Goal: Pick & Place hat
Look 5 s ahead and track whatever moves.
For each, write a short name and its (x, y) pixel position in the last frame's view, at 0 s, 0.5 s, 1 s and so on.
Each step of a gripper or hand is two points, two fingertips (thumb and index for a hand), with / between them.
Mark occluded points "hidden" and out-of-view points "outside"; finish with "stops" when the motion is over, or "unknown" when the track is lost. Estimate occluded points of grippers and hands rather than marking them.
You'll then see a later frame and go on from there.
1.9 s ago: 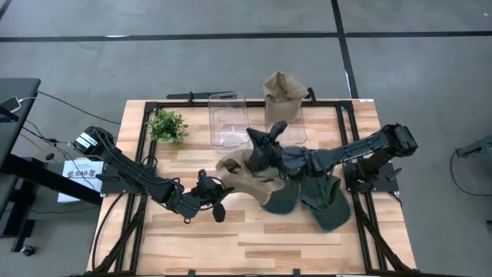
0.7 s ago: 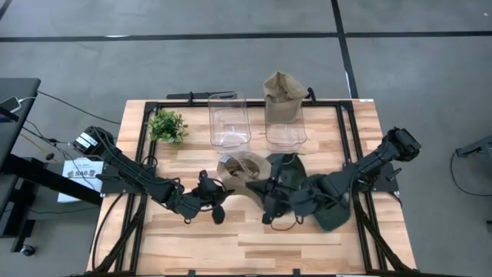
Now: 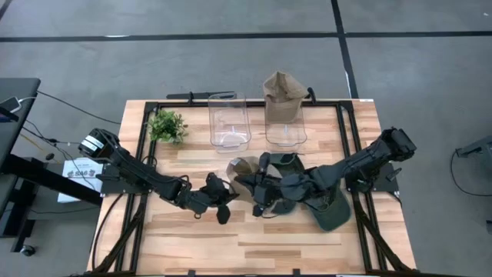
tan baseball cap: (252, 181) (259, 197) (260, 198) (258, 189) (255, 177) (251, 174) (249, 178) (250, 178) (251, 177) (252, 178) (256, 184)
robot's left gripper: (239, 194)/(239, 195) (239, 207)/(239, 208) (239, 207)/(239, 207) (240, 196)/(240, 197) (237, 186)/(238, 187) (237, 185)/(237, 185) (237, 189)/(238, 190) (238, 189)/(238, 190) (237, 189)/(238, 190) (237, 189)/(237, 190) (238, 194)/(238, 195)
robot's right gripper: (234, 176)/(234, 176) (235, 151)/(235, 151) (242, 139)/(242, 139) (243, 155)/(243, 155) (243, 186)/(243, 186) (239, 175)/(239, 175) (236, 140)/(236, 140) (245, 130)/(245, 130) (246, 120)/(246, 120) (254, 112)/(254, 112) (274, 120)/(274, 120)

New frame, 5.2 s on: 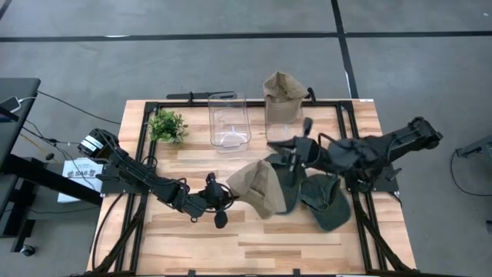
tan baseball cap: (258, 188) (258, 196) (258, 197) (262, 193) (268, 186) (274, 175) (282, 152) (290, 125) (287, 119) (284, 111) (285, 105)
robot's right gripper: (267, 141)/(267, 141) (262, 156)/(263, 154) (266, 175)/(267, 165) (265, 180)/(267, 171) (265, 173)/(266, 172) (270, 168)/(270, 167) (279, 136)/(279, 135) (289, 108)/(289, 108) (284, 109)/(284, 108) (282, 98)/(282, 97) (281, 92)/(281, 89)

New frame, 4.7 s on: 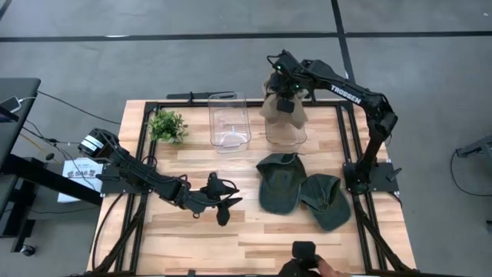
human hand: (310, 270)/(317, 256) (314, 262)/(318, 249) (321, 252)/(327, 245) (317, 257)/(322, 248) (320, 257)/(325, 246) (323, 264)/(332, 253) (324, 271)/(337, 260) outside outside outside outside
robot's left gripper: (240, 192)/(242, 199) (240, 192)/(242, 199) (240, 192)/(242, 199) (240, 192)/(242, 199) (239, 192)/(242, 199) (239, 192)/(241, 199) (239, 190)/(242, 197) (242, 189)/(244, 196) (242, 194)/(243, 201) (243, 194)/(245, 201) (252, 194)/(254, 198)
robot's right gripper: (280, 92)/(281, 89) (283, 91)/(284, 87) (286, 90)/(289, 79) (282, 89)/(283, 81) (286, 84)/(287, 77) (286, 71)/(289, 63) (290, 92)/(291, 89) (295, 139)/(295, 139) (305, 181)/(305, 181) (308, 190)/(308, 190) (306, 199)/(306, 199)

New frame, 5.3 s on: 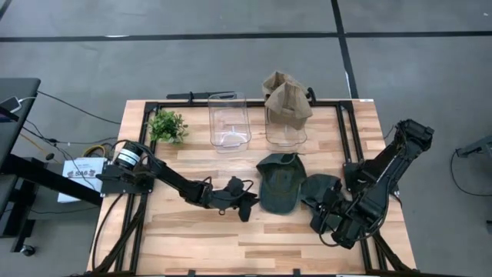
dark green baseball cap: (281, 182) (281, 182) (281, 182) (281, 182) (281, 182) (281, 182) (276, 181) (270, 180) (263, 178) (259, 190) (259, 201)
robot's left gripper: (257, 196)/(260, 200) (258, 194)/(260, 196) (257, 198)/(259, 200) (256, 193)/(260, 197) (259, 192)/(262, 196) (261, 193)/(265, 197) (263, 196)/(263, 196) (256, 196)/(256, 197) (238, 188)/(239, 189) (234, 204)/(234, 204) (235, 206)/(235, 206)
robot's right gripper: (306, 199)/(306, 199) (305, 200)/(305, 200) (305, 200)/(305, 200) (305, 201)/(305, 201) (305, 201)/(305, 201) (305, 202)/(305, 201) (305, 202)/(305, 202) (294, 211)/(294, 211) (287, 191)/(287, 191) (295, 149)/(295, 149) (267, 155)/(267, 155)

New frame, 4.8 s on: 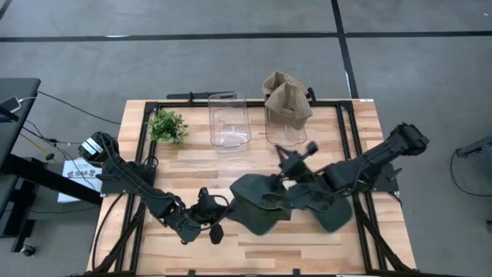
dark green baseball cap: (258, 203) (260, 199) (261, 202) (261, 202) (261, 195) (262, 188) (263, 178) (264, 165) (265, 156) (263, 160) (262, 163)
robot's left gripper: (234, 209)/(234, 210) (237, 202)/(237, 202) (236, 212)/(236, 212) (236, 209)/(236, 209) (236, 207)/(237, 208) (236, 202)/(236, 203) (238, 184)/(238, 184) (241, 170)/(241, 171) (242, 171)/(242, 171) (242, 173)/(243, 174) (237, 174)/(239, 180)
robot's right gripper: (276, 145)/(276, 145) (265, 160)/(265, 160) (272, 142)/(272, 142) (278, 148)/(278, 148) (280, 163)/(280, 163) (276, 183)/(280, 170) (289, 185)/(295, 174) (282, 190)/(289, 181) (272, 182)/(278, 176) (271, 177)/(272, 177) (278, 181)/(278, 181)

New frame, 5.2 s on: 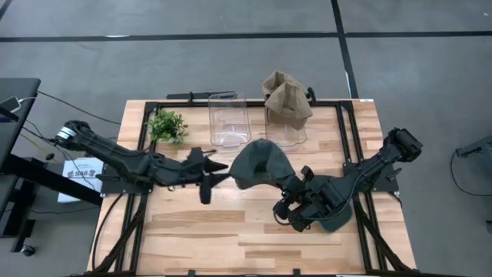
dark green baseball cap: (261, 165) (252, 174) (247, 182) (246, 189) (245, 189) (242, 184) (239, 182) (234, 170) (230, 150) (227, 134) (226, 122)
robot's left gripper: (229, 167)/(231, 174) (231, 166)/(232, 172) (234, 165)/(235, 171) (231, 168)/(232, 174) (230, 167)/(231, 172) (230, 167)/(231, 172) (229, 166)/(230, 169) (228, 155)/(228, 155) (226, 138)/(227, 138) (216, 112)/(216, 112) (219, 96)/(219, 96)
robot's right gripper: (277, 184)/(277, 184) (270, 187)/(270, 187) (268, 197)/(268, 197) (269, 201)/(269, 201) (269, 201)/(269, 201) (264, 192)/(264, 192) (261, 195)/(261, 194) (260, 194)/(262, 189) (259, 183)/(263, 172) (264, 184)/(267, 175) (265, 181)/(267, 174)

